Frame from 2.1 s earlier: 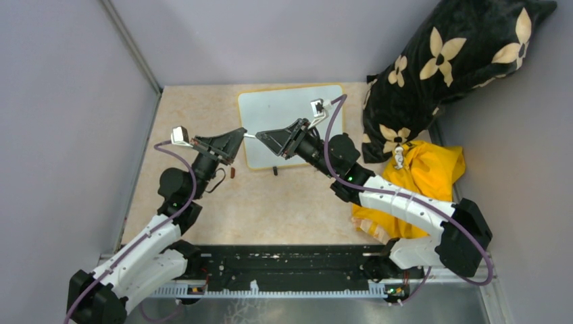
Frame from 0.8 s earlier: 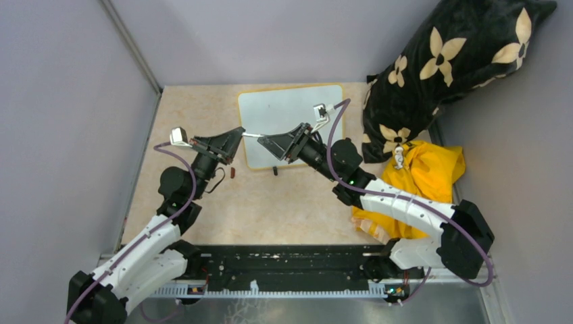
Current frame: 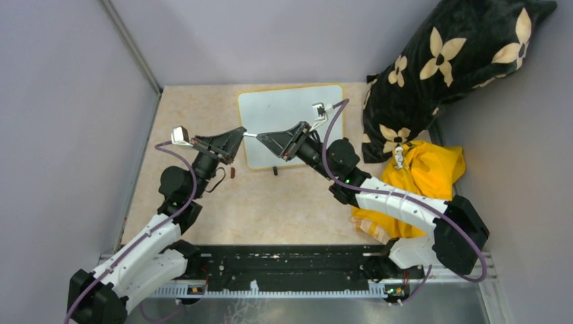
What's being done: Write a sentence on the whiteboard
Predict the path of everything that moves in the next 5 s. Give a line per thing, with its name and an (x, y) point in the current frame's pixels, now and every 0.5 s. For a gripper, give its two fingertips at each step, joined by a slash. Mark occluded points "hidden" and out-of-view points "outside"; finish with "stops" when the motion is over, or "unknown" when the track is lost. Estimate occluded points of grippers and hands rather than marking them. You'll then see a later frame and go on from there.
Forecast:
white marker pen: (254, 135) (254, 135) (254, 136) (259, 135) (267, 133) (275, 131) (295, 135) (306, 141) (306, 141) (298, 149) (303, 149)
robot's left gripper: (243, 127)/(243, 127) (243, 128)/(243, 128) (243, 128)/(243, 128) (243, 128)/(243, 128) (243, 128)/(243, 128) (248, 135)/(243, 127) (229, 136)/(246, 132) (224, 133)/(249, 136) (232, 131)/(254, 134) (230, 135)/(244, 135) (239, 137)/(245, 137)
robot's right gripper: (258, 135)/(260, 134) (257, 134)/(260, 133) (258, 132)/(261, 132) (259, 133)/(260, 133) (259, 134)/(260, 133) (266, 133)/(267, 133) (305, 130)/(307, 130) (309, 142)/(311, 141) (310, 140)/(312, 139) (300, 149)/(302, 148) (310, 148)/(312, 147)

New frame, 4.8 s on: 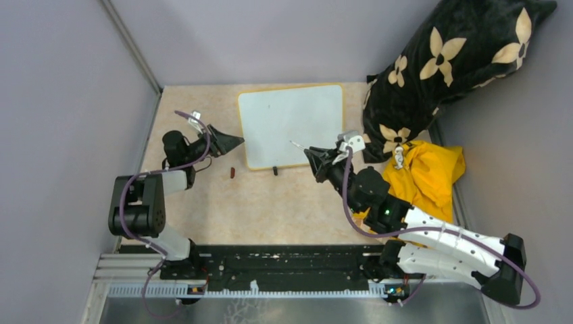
white marker pen: (303, 149) (304, 151) (302, 152) (300, 154) (295, 156) (293, 156) (292, 156) (291, 157) (285, 148) (277, 134) (272, 125)
robot's left gripper: (236, 141)/(243, 139) (244, 143)/(247, 143) (249, 151)/(251, 152) (249, 154)/(250, 154) stops
robot's right gripper: (307, 148)/(309, 147) (308, 151)/(310, 150) (304, 152)/(306, 151) (304, 152)/(306, 151) (297, 155)/(299, 154) (297, 153)/(298, 153) (295, 155)/(297, 154) (294, 155)/(296, 155) (294, 152)/(295, 151) (276, 128)/(278, 128) (273, 114)/(275, 114)

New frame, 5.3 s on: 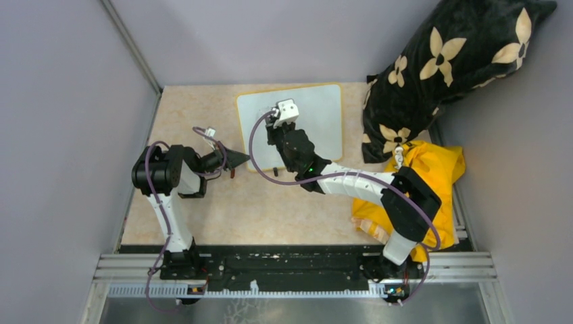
white marker pen: (269, 121) (266, 117) (264, 115) (266, 118) (268, 115) (271, 113) (269, 116) (266, 122) (264, 132) (272, 125) (273, 121)
robot's right gripper: (268, 116)/(270, 115) (263, 113)/(265, 112) (264, 113)/(266, 113) (267, 118)/(269, 117) (268, 113)/(270, 113) (272, 111)/(274, 111) (270, 114)/(271, 114) (266, 121)/(268, 121) (264, 131)/(266, 131) (272, 122)/(274, 121) (273, 119)/(275, 119)

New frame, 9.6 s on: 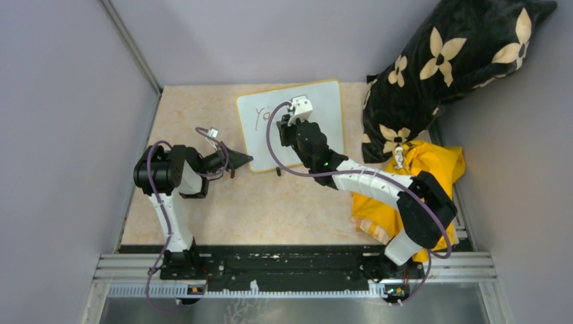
white marker pen: (278, 122) (282, 116) (281, 113) (281, 115) (283, 118) (286, 121) (289, 117) (290, 113) (292, 111) (303, 113) (319, 111)
robot's right gripper: (279, 121)/(281, 121) (284, 115)/(286, 114) (282, 112)/(284, 112) (283, 114)/(285, 114) (284, 118)/(286, 118) (288, 121)/(289, 121) (291, 119)/(293, 119) (292, 112)/(294, 112) (291, 109)/(293, 109) (310, 110)/(311, 110) (322, 110)/(323, 110)

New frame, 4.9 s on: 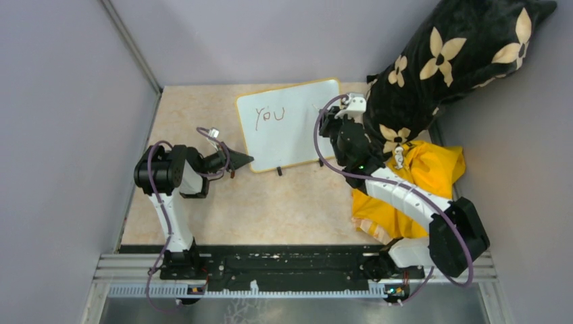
white marker pen: (321, 112) (312, 103) (310, 101) (309, 100) (308, 101) (305, 106) (306, 112) (312, 115) (316, 113) (318, 110) (319, 107)
robot's right gripper: (323, 110)/(325, 110) (314, 102)/(316, 102) (313, 102)/(315, 102) (312, 100)/(314, 101) (310, 101)/(312, 101) (306, 104)/(308, 104) (308, 113)/(310, 113) (315, 114)/(316, 114) (324, 117)/(326, 117) (324, 108)/(325, 108) (321, 106)/(323, 106)

